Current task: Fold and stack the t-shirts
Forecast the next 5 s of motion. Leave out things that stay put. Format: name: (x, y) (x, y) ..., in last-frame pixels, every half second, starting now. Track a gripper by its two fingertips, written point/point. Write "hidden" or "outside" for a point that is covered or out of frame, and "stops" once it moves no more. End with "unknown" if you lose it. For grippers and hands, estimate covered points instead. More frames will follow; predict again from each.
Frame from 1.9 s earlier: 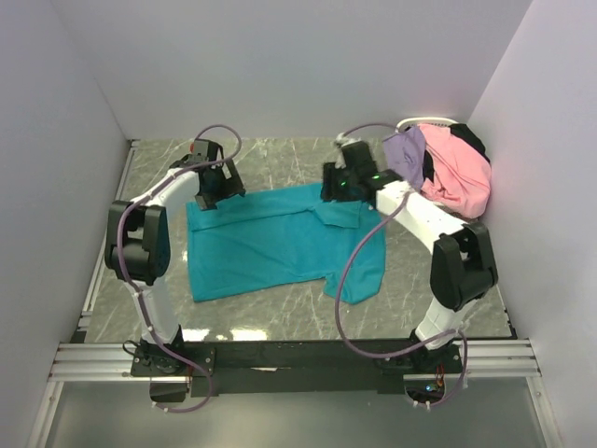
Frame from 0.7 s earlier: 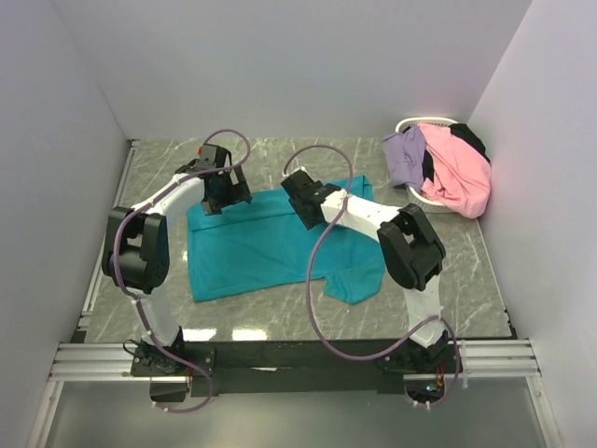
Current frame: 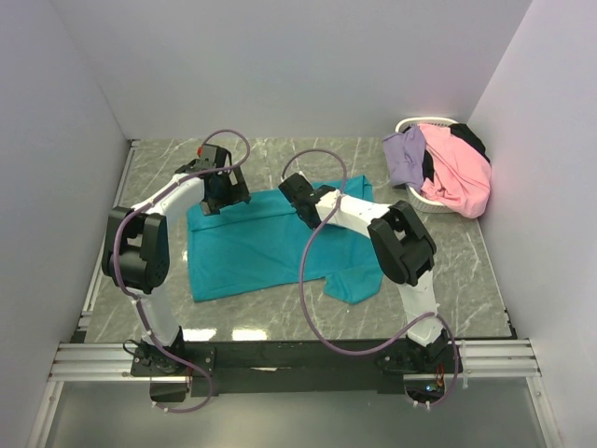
robot's right gripper: (324, 219)/(324, 219) (326, 213)/(326, 213) (322, 209)/(334, 202) (341, 235)/(357, 231) (340, 226)/(350, 230) (335, 223)/(344, 228) (341, 227)/(351, 232) (340, 230)/(348, 234) (345, 229)/(345, 229) (360, 223)/(360, 223) (362, 229)/(375, 234)

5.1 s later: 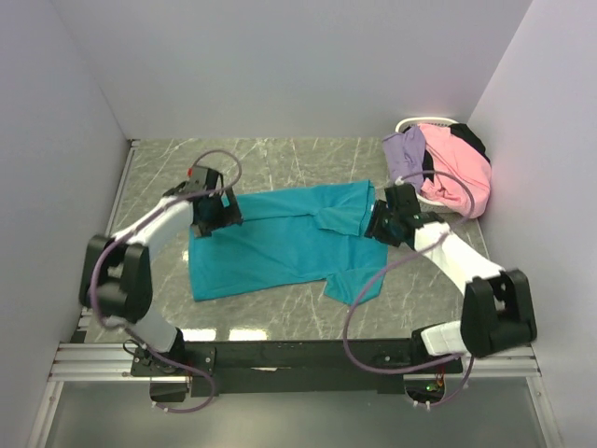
teal t-shirt: (289, 241) (289, 241) (289, 241) (289, 241) (288, 242) (285, 243) (284, 244) (284, 243) (283, 241) (281, 237) (278, 232)
robot's left gripper: (212, 234)/(240, 223) (205, 275)/(231, 259) (197, 296)/(222, 275) (194, 297)/(216, 272) (191, 315)/(213, 289) (197, 304)/(206, 294) (198, 300)/(204, 293) (198, 300)/(207, 291) (202, 290)/(202, 290) (199, 267)/(202, 264) (194, 246)/(196, 244)
robot's right gripper: (366, 234)/(380, 239) (371, 271)/(385, 278) (371, 291)/(385, 300) (369, 289)/(382, 298) (368, 289)/(381, 298) (368, 289)/(379, 296) (365, 291)/(365, 291) (367, 270)/(367, 270) (367, 264)/(367, 264) (359, 240)/(359, 240) (353, 213)/(353, 213)

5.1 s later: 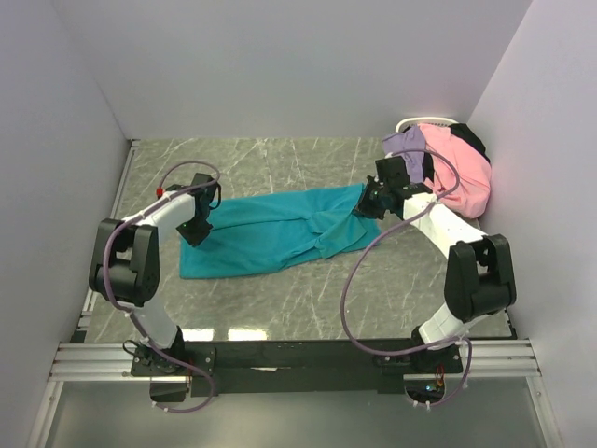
robot's left gripper: (193, 246)/(196, 244) (185, 263)/(206, 247) (193, 260)/(201, 255) (194, 263)/(203, 256) (193, 264)/(204, 256) (196, 261)/(196, 261) (190, 258)/(190, 258) (185, 266)/(195, 259) (176, 257)/(201, 239) (169, 266)/(194, 247) (169, 287)/(193, 268)
robot's right gripper: (354, 212)/(354, 212) (353, 213)/(353, 213) (352, 214)/(352, 214) (352, 215)/(352, 215) (352, 215)/(352, 215) (352, 215)/(352, 215) (355, 213)/(355, 213) (353, 212)/(353, 212) (355, 208)/(362, 210) (360, 202)/(369, 205) (357, 209)/(366, 212)

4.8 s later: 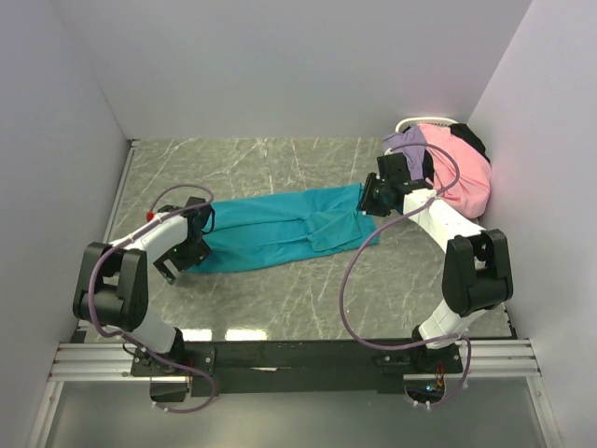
robot's left gripper: (170, 283)/(195, 264) (171, 293)/(195, 274) (172, 267)/(196, 247) (186, 250)/(211, 230) (187, 255)/(212, 236) (188, 257)/(214, 240) (189, 256)/(215, 240) (187, 257)/(213, 243) (204, 227)/(231, 214) (212, 230)/(239, 220) (212, 244)/(239, 231)
robot's right gripper: (358, 208)/(367, 211) (356, 209)/(365, 212) (355, 212)/(365, 216) (353, 233)/(363, 235) (347, 233)/(347, 233) (337, 206)/(337, 206) (331, 193)/(331, 193) (336, 192)/(344, 195) (342, 216)/(352, 219) (337, 223)/(347, 227) (346, 214)/(357, 218)

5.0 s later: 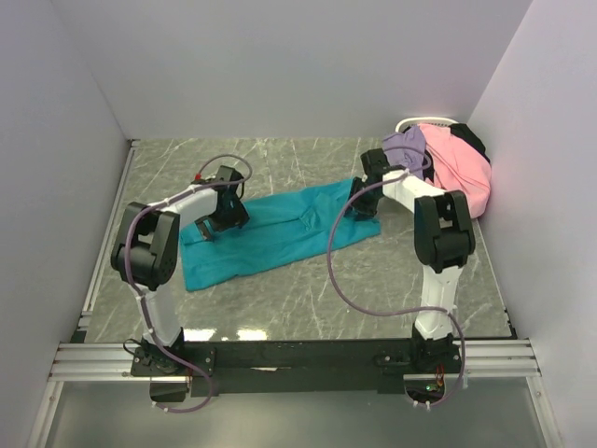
teal t-shirt: (276, 233) (274, 241) (269, 257) (269, 258) (269, 258) (269, 258) (269, 258) (268, 254) (268, 237) (269, 231) (269, 231)
robot's left gripper: (213, 242)/(239, 230) (216, 266)/(243, 253) (216, 260)/(245, 248) (243, 187)/(272, 181) (269, 180)/(293, 179) (279, 191)/(299, 193) (297, 200)/(311, 205) (296, 193)/(296, 193) (272, 173)/(272, 173) (252, 158)/(273, 148) (217, 229)/(242, 215)
robot's right gripper: (346, 215)/(357, 219) (340, 192)/(352, 195) (340, 177)/(355, 181) (351, 210)/(366, 216) (342, 223)/(356, 231) (341, 222)/(354, 231) (339, 217)/(351, 226) (337, 206)/(338, 207) (321, 167)/(324, 170) (320, 180)/(330, 186) (312, 231)/(323, 235)

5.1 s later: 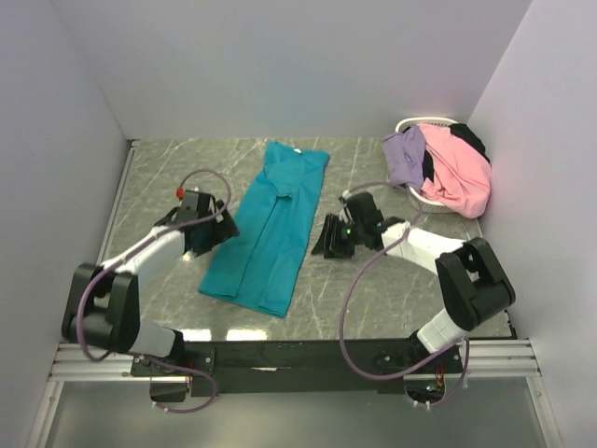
teal t-shirt: (269, 231) (269, 231) (269, 231) (271, 232) (278, 236) (287, 244) stops
robot's left gripper: (212, 246)/(237, 232) (202, 268)/(227, 250) (201, 278)/(226, 259) (217, 278)/(224, 272) (236, 293)/(236, 293) (254, 310)/(254, 310) (246, 313)/(266, 301) (252, 322)/(271, 312) (237, 331)/(259, 319) (251, 328)/(257, 325) (255, 324)/(255, 324)
robot's right gripper: (312, 251)/(324, 255) (298, 286)/(310, 288) (282, 302)/(294, 304) (280, 306)/(280, 306) (303, 307)/(303, 307) (333, 314)/(335, 315) (331, 307)/(351, 313) (324, 310)/(341, 315) (327, 313)/(345, 318) (326, 314)/(342, 318) (334, 319)/(334, 319)

